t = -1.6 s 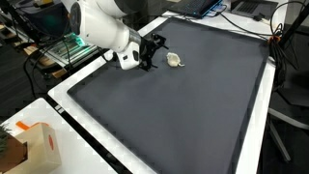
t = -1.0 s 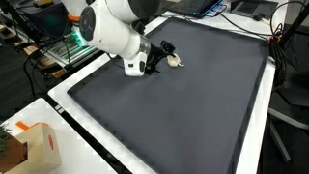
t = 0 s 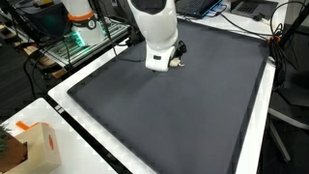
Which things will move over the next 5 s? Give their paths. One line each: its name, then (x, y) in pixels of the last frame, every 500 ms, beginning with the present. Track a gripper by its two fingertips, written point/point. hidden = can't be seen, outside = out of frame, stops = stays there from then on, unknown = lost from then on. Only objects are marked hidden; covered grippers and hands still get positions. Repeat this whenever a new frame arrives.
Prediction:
gripper: (160, 70)/(177, 59) (167, 68)/(183, 58) (174, 66)/(186, 57) (181, 62)/(188, 55) (186, 57)/(189, 55) (182, 50)/(185, 52) (183, 48)/(187, 51) (184, 47)/(188, 50) (183, 48)/(188, 50) (181, 48)/(188, 48) (179, 47)/(188, 45)

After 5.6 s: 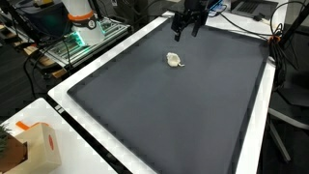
gripper: (177, 41)/(193, 36) (174, 32)/(193, 28) (173, 25)/(193, 20) (170, 28)/(191, 23) (164, 42)/(183, 40) (162, 53)/(180, 53) (163, 59)/(180, 58) (169, 60)/(177, 60) (172, 60)/(175, 60) (171, 60)/(176, 60) (166, 59)/(181, 59)

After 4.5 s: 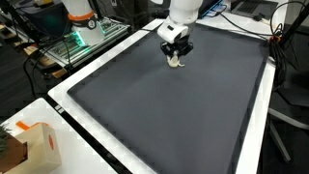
gripper: (171, 60)/(176, 60) (166, 59)/(182, 59) (166, 56)/(184, 53) (166, 50)/(184, 39) (160, 53)/(174, 38) (151, 58)/(164, 44) (149, 62)/(163, 51) (151, 64)/(166, 55) (153, 64)/(169, 60) (155, 63)/(172, 66) (157, 63)/(174, 69)

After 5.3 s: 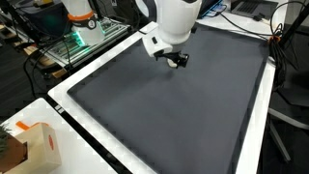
gripper: (157, 60)/(176, 67) (160, 57)/(179, 64) (168, 56)/(185, 61) (175, 52)/(189, 57) (179, 53)/(191, 56) (181, 54)/(191, 55) (178, 52)/(187, 52) (178, 49)/(184, 49) (176, 47)/(181, 46) (174, 46)/(177, 43) (174, 44)/(174, 37)

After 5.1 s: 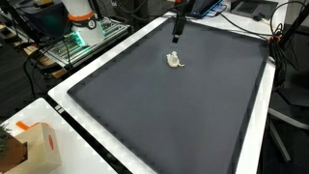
gripper: (175, 43)/(174, 36) (178, 36)/(175, 27) (180, 23)/(175, 14) (181, 16)/(176, 7) (183, 20)/(177, 11) (179, 48)/(173, 36) (179, 56)/(172, 46) (177, 59)/(171, 48) (177, 63)/(172, 53) (176, 64)/(173, 58) (176, 62)/(175, 60)

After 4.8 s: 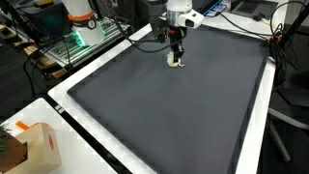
gripper: (176, 62)/(174, 60) (176, 62)/(175, 60) (177, 64)/(174, 58) (178, 64)/(173, 53) (181, 60)/(175, 50) (186, 44)/(179, 36) (187, 25)/(180, 20) (180, 16)/(177, 10) (169, 18)/(169, 7) (160, 31)/(162, 14) (154, 50)/(160, 31)

